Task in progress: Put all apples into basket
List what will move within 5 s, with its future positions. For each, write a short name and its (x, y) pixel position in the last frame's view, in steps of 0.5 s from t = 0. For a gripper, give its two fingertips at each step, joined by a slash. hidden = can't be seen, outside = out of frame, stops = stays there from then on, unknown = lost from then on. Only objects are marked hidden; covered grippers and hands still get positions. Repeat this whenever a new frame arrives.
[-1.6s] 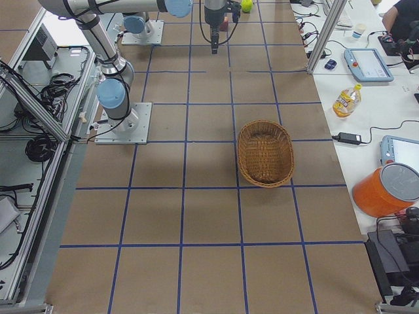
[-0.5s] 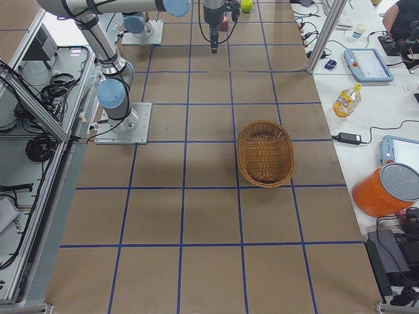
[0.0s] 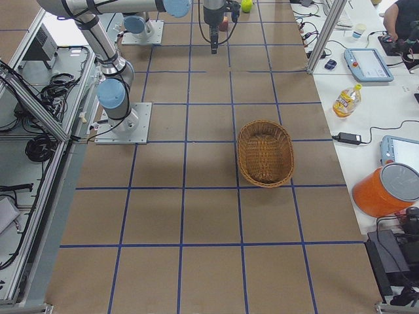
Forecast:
robot's left gripper: outside outside outside outside outside outside/(232, 2) (230, 7)/(234, 14) (226, 18)/(230, 26) (224, 21)/(227, 29) (224, 20)/(227, 26) (231, 27)/(234, 33)

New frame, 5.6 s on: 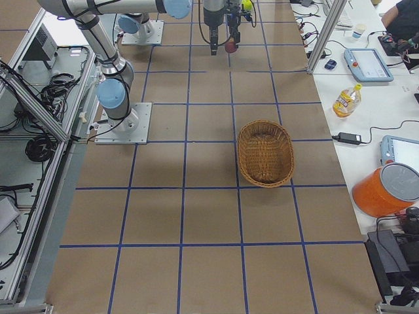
red-yellow apple: (231, 46) (231, 58) (230, 62) (230, 65) (230, 66) (230, 66) (230, 66) (230, 66) (231, 66) (231, 65) (236, 74)
robot's left gripper: (233, 43)/(236, 48) (232, 55)/(236, 60) (229, 60)/(234, 66) (242, 35)/(246, 40) (241, 3)/(243, 10) outside outside/(224, 5) (223, 2)/(223, 8) (220, 6)/(219, 12) (220, 5)/(220, 10) (228, 3)/(229, 8)
robot's right gripper: (213, 41)/(214, 55) (214, 41)/(214, 55) (214, 42)/(214, 55) (214, 41)/(214, 55) (219, 44)/(219, 58) (227, 44)/(226, 56) (230, 47)/(227, 59) (232, 53)/(229, 64) (232, 59)/(230, 69) (233, 62)/(231, 71) (240, 56)/(237, 65)

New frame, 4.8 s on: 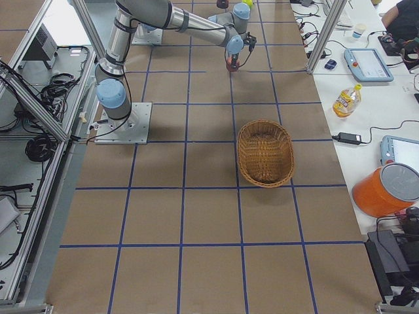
red-yellow apple: (232, 65) (242, 87) (251, 108) (255, 127) (258, 146) (262, 163) stops
dark red apple: (223, 3) (231, 16) (238, 29) (236, 41) (235, 53) (233, 64) hidden hidden (233, 64) stops
robot's left gripper: (224, 1)/(224, 6) (233, 13)/(235, 18) (235, 37)/(238, 43) (232, 57)/(236, 64) (231, 63)/(235, 69) (230, 62)/(235, 69) (242, 40)/(247, 45) (251, 6)/(254, 11) outside outside outside/(252, 4)
robot's right gripper: (236, 59)/(234, 68) (248, 64)/(245, 73) (254, 102)/(254, 113) (257, 136)/(262, 149) (264, 153)/(269, 166) (262, 155)/(268, 169) (259, 141)/(265, 157) (253, 88)/(259, 102) (240, 52)/(244, 64) (233, 50)/(238, 61) (232, 53)/(238, 64)

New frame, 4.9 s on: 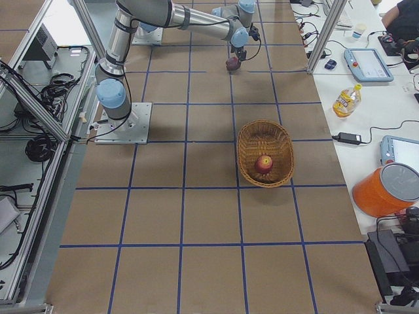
dark red apple: (233, 64) (233, 64) (238, 68) (246, 73) (253, 79) (257, 108) (261, 140) (259, 147) (259, 149) stops
green apple: hidden (246, 5) (247, 7) (249, 9) (250, 12) (245, 34) (239, 59) (235, 66) stops
robot's left gripper: outside/(252, 3) (248, 1)/(248, 7) (245, 1)/(245, 7) outside/(247, 1) (247, 8)/(249, 14) (244, 34)/(247, 41) (235, 55)/(239, 62) (229, 63)/(234, 70) (232, 54)/(237, 62) (245, 20)/(252, 26) outside
robot's right gripper: (232, 54)/(238, 64) (231, 54)/(236, 65) (233, 58)/(237, 69) (239, 57)/(243, 67) (257, 72)/(258, 84) (261, 108)/(264, 121) (263, 134)/(267, 147) (262, 141)/(266, 154) (262, 142)/(266, 157) (260, 131)/(265, 146) (255, 84)/(260, 98)

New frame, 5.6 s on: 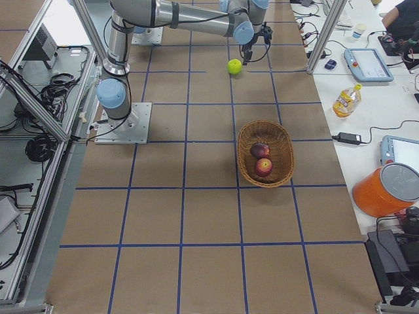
green apple: (234, 67) (234, 67) (234, 67) (234, 67) (239, 66) (244, 73) (250, 96) (256, 119) (258, 129) (257, 131) (256, 133)
robot's right gripper: (243, 52)/(244, 65) (238, 51)/(237, 63) (236, 56)/(235, 67) (235, 62)/(234, 72) (237, 62)/(236, 72) (246, 67)/(244, 77) (253, 90)/(252, 102) (258, 116)/(260, 129) (259, 127)/(262, 141) (256, 110)/(259, 125) (237, 64)/(240, 77)

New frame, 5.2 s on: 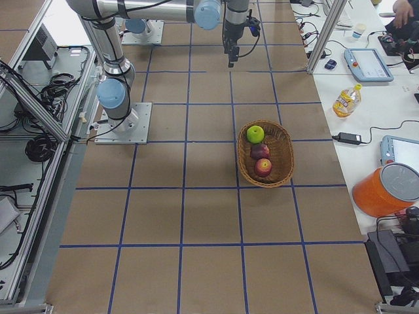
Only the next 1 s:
robot's right gripper: (227, 55)/(230, 67) (205, 43)/(207, 56) (201, 41)/(203, 55)

